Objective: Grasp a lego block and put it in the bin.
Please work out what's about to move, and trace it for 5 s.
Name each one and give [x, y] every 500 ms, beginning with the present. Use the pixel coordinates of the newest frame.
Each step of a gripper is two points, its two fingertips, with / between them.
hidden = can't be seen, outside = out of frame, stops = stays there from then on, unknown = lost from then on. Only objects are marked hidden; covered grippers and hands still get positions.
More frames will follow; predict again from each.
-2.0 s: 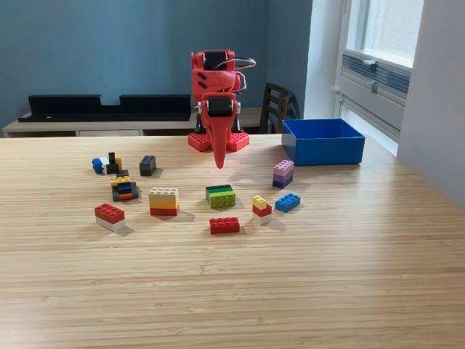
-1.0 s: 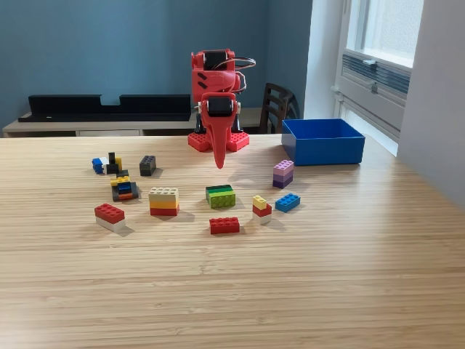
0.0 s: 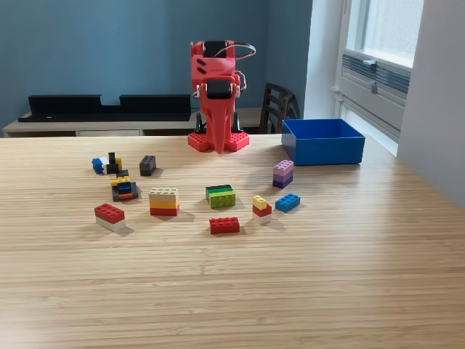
black, yellow and blue lego assembly: [121, 180] [121, 180] [121, 180] [121, 180] [121, 180] [121, 180] [122, 179] [123, 179] [125, 178] [128, 177] [161, 154]
gripper: [220, 156]/[220, 156] [219, 125]/[219, 125] [162, 119]/[156, 118] [129, 138]/[84, 134] [135, 161]/[93, 163] [144, 173]/[105, 178] [142, 183]/[107, 188] [134, 186]/[106, 189] [129, 187]/[116, 188] [134, 185]/[122, 187] [161, 168]/[150, 171]

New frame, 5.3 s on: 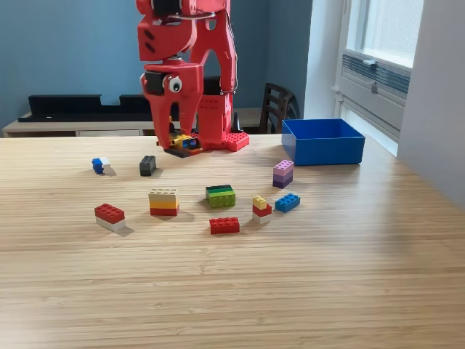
black, yellow and blue lego assembly: [181, 141] [246, 122] [306, 103] [333, 97] [337, 117] [336, 142] stops
gripper: [184, 146]/[174, 148] [248, 127]/[247, 129] [310, 110]/[318, 110] [329, 104]/[339, 104] [330, 124]/[340, 126] [325, 124]/[350, 130] [346, 104]/[346, 104] [314, 111]/[314, 111] [248, 122]/[248, 122] [241, 124]/[241, 124] [224, 128]/[224, 128]

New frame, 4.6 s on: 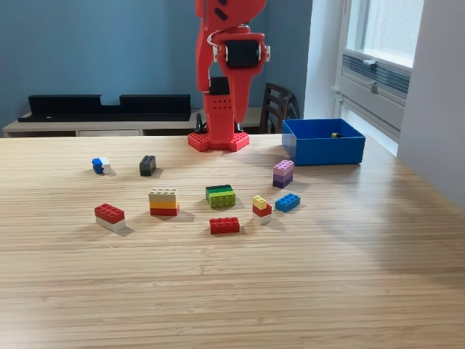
yellow, red and white lego stack: [262, 209] [262, 209] [262, 209] [262, 209] [262, 209] [262, 209] [262, 209] [262, 210] [264, 201] [268, 189] [306, 139]
gripper: [240, 124]/[240, 124] [217, 131]/[217, 131] [211, 143]/[211, 143] [237, 143]/[246, 148] [238, 171]/[252, 179] [254, 196]/[270, 208] [257, 206]/[271, 219] [259, 217]/[272, 229] [260, 217]/[264, 221] [260, 206]/[263, 210] [305, 151]/[310, 154]

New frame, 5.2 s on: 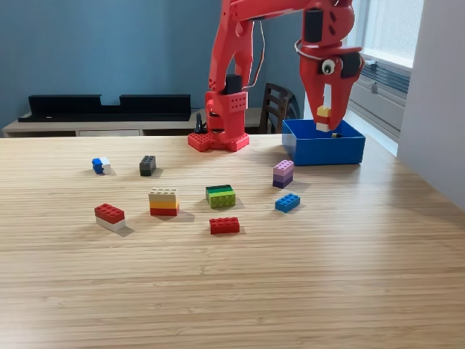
yellow, red and white lego stack: [323, 119] [336, 101] [321, 124] [305, 136] [297, 137] stops
gripper: [321, 131]/[326, 132] [334, 109]/[340, 110] [318, 112]/[323, 113] [320, 111]/[338, 115] [320, 117]/[320, 117] [279, 128]/[279, 128] [266, 130]/[266, 130] [230, 134]/[230, 134] [189, 133]/[189, 133] [176, 132]/[176, 132] [153, 129]/[153, 129]

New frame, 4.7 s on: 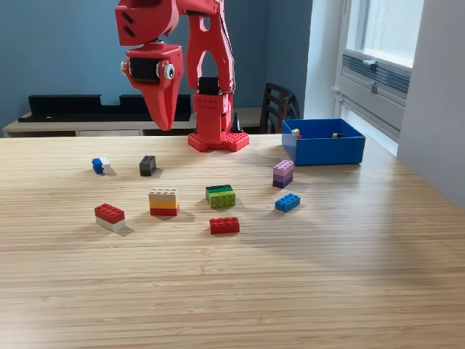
gripper: [168, 131]/[168, 131] [138, 127]/[138, 127] [119, 128]/[119, 128] [112, 146]/[112, 146] [113, 159]/[113, 159] [115, 162]/[115, 162] [119, 163]/[119, 163] [123, 165]/[123, 165] [132, 168]/[132, 168] [133, 169]/[127, 171] [119, 168]/[102, 170]

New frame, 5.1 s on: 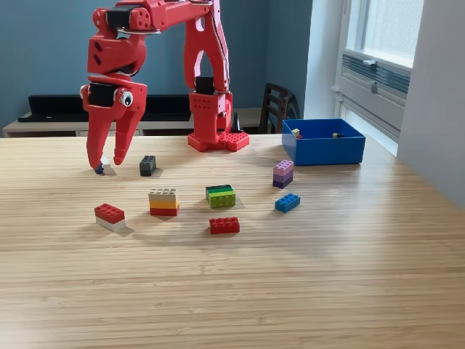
red and white lego block: [110, 217] [110, 217] [112, 216] [114, 215] [112, 215] [122, 204] [169, 144] [281, 119] [327, 107] [316, 121] [306, 134]
gripper: [116, 168]/[99, 170] [113, 192]/[92, 196] [122, 209]/[100, 214] [122, 220]/[109, 224] [118, 223]/[110, 225] [127, 214]/[120, 217] [176, 143]/[170, 143] [301, 115]/[304, 116] [329, 108]/[335, 109] [321, 109]/[326, 110] [321, 109]/[334, 111]

